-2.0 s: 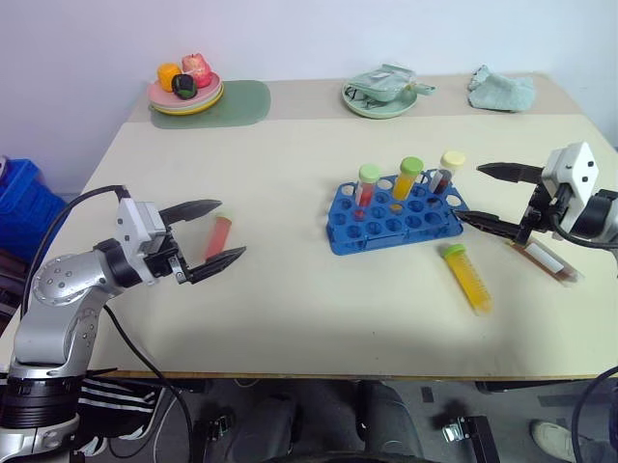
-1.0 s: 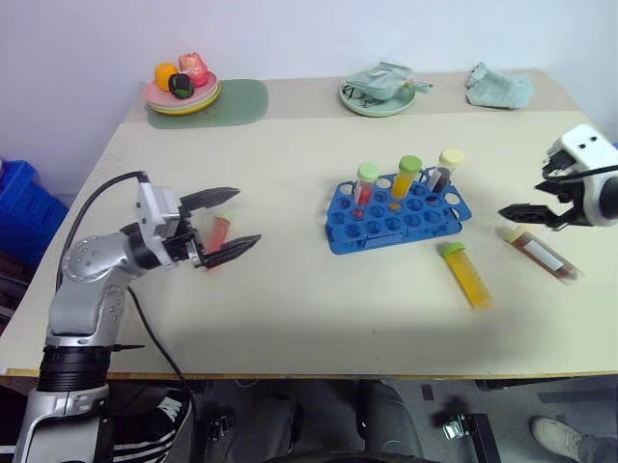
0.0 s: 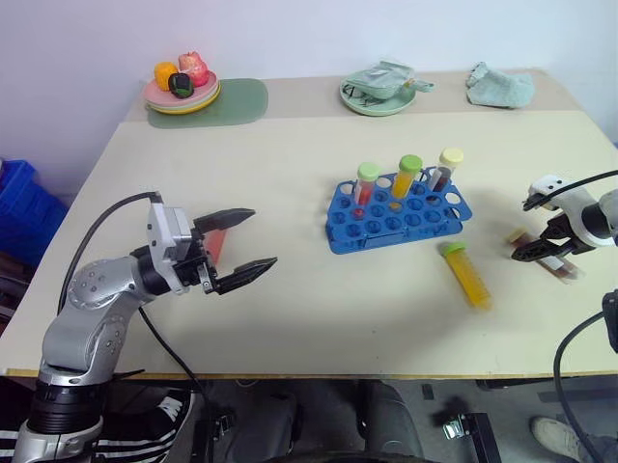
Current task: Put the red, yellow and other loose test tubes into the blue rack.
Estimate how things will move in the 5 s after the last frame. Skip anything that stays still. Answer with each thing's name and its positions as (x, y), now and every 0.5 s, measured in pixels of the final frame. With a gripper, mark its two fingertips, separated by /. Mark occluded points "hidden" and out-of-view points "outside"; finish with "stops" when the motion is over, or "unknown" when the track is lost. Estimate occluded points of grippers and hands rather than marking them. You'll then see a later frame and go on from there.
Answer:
brown test tube with cream cap: (544, 257) (542, 255) (540, 218) (516, 150) (463, 177) (453, 183) (453, 183) (454, 184) (454, 191) (451, 199) (450, 201)
left gripper: (256, 211)/(278, 258) (254, 211)/(277, 258) (254, 202)/(276, 249) (248, 184)/(270, 231) (249, 174)/(270, 220) (252, 178)/(273, 224) (254, 182)/(275, 226) (254, 181)/(275, 225) (254, 179)/(275, 224) (254, 179)/(276, 224) (258, 184)/(280, 228)
right gripper: (511, 256)/(540, 236) (517, 251)/(534, 236) (518, 215)/(536, 199) (498, 143)/(532, 130) (450, 165)/(480, 162) (440, 173)/(469, 170) (441, 172)/(470, 169) (442, 174)/(471, 171) (442, 179)/(472, 177) (433, 183)/(474, 175) (473, 210)/(511, 188)

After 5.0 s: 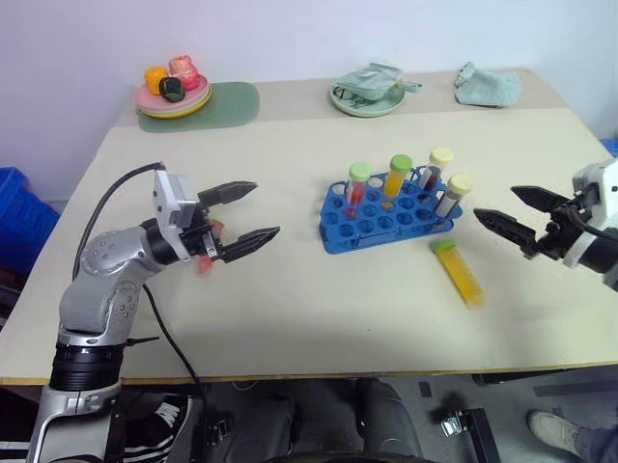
yellow test tube with green cap: (460, 273) (460, 273) (465, 277) (465, 277) (465, 277) (464, 277) (455, 276) (417, 219) (412, 182) (410, 186) (412, 189)
left gripper: (258, 184)/(280, 228) (273, 194)/(295, 237) (268, 205)/(294, 249) (265, 207)/(291, 250) (264, 206)/(291, 248) (264, 205)/(291, 247) (265, 204)/(291, 245) (266, 199)/(292, 241) (263, 188)/(287, 232) (260, 185)/(283, 229) (260, 184)/(283, 228)
right gripper: (473, 210)/(511, 188) (451, 238)/(489, 219) (442, 252)/(482, 234) (436, 260)/(476, 244) (437, 270)/(473, 254) (444, 268)/(466, 257) (437, 268)/(459, 257) (400, 214)/(424, 200) (400, 172)/(428, 165) (400, 177)/(427, 173) (402, 181)/(428, 178)

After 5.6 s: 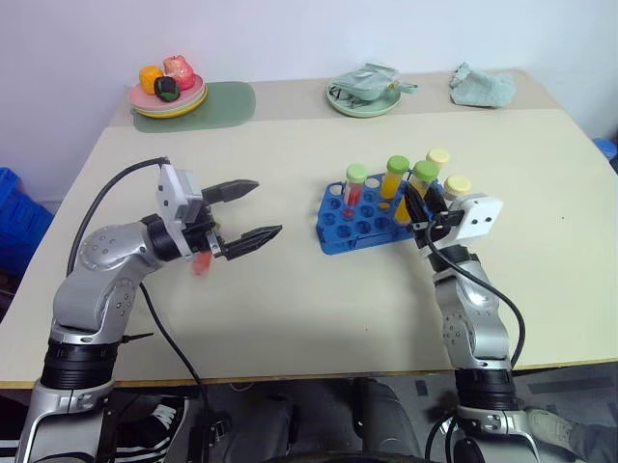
yellow test tube with green cap: (414, 193) (410, 199) (410, 202) (410, 205) (410, 205) (410, 205) (405, 205) stops
red test tube with green cap: (205, 248) (205, 247) (206, 247) (207, 246) (207, 246) (206, 246) (202, 249) (202, 249) (202, 248) (200, 237) (206, 195)
left gripper: (259, 183)/(282, 227) (240, 186)/(267, 225) (217, 190)/(248, 223) (193, 194)/(230, 221) (173, 192)/(209, 220) (165, 201)/(198, 228) (174, 223)/(215, 239) (179, 236)/(217, 250) (185, 246)/(219, 256) (190, 240)/(208, 247) (199, 200)/(215, 209)
right gripper: (406, 184)/(430, 183) (395, 201)/(419, 183) (390, 222)/(405, 185) (384, 242)/(391, 187) (377, 242)/(385, 188) (372, 244)/(381, 191) (369, 245)/(379, 194) (369, 246)/(379, 195) (369, 248)/(379, 196) (373, 249)/(383, 198) (391, 255)/(401, 206)

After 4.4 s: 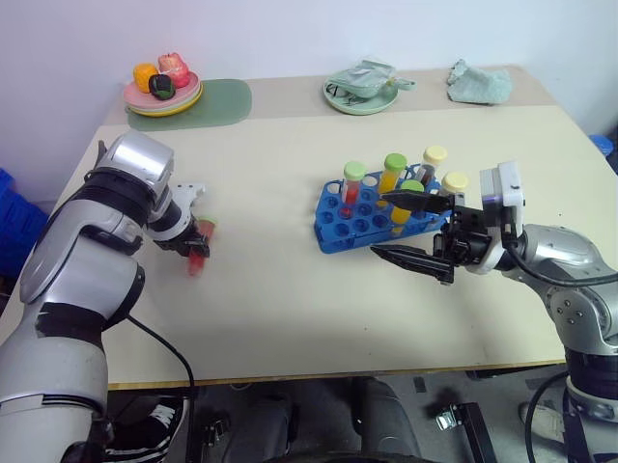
brown test tube with cream cap: (443, 197) (443, 197) (452, 199) stops
red test tube with green cap: (201, 246) (198, 204) (237, 159) (331, 167) (376, 194) (383, 204) (382, 208) (379, 205) (376, 207) (376, 218) (375, 218)
left gripper: (190, 248)/(209, 255) (190, 208)/(206, 217) (232, 169)/(255, 175) (325, 169)/(347, 178) (367, 194)/(388, 207) (370, 208)/(391, 219) (368, 212)/(389, 223) (366, 210)/(386, 222) (363, 211)/(385, 223) (362, 204)/(395, 240) (315, 212)/(341, 252)
right gripper: (370, 247)/(380, 196) (388, 257)/(398, 207) (401, 250)/(413, 202) (412, 244)/(428, 198) (415, 245)/(434, 201) (420, 248)/(441, 205) (426, 249)/(446, 206) (426, 247)/(447, 204) (425, 244)/(446, 201) (423, 243)/(443, 199) (429, 249)/(448, 207)

